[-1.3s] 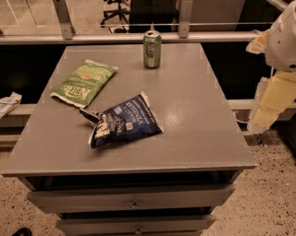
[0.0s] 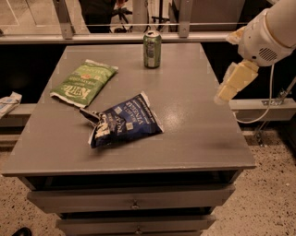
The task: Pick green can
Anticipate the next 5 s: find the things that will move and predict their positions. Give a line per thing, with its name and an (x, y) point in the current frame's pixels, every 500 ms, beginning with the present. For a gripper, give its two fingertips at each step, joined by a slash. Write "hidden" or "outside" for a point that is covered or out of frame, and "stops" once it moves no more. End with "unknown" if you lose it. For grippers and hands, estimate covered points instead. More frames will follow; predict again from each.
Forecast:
robot gripper: (219, 101)/(228, 39) (206, 88)/(219, 35) (200, 84)/(216, 33) (194, 80)/(213, 32) (182, 67)/(205, 28) (171, 62)/(194, 29) (157, 60)/(179, 30) (146, 61)/(167, 32) (136, 65)/(156, 35) (138, 62)/(152, 39) (140, 60)/(148, 42)

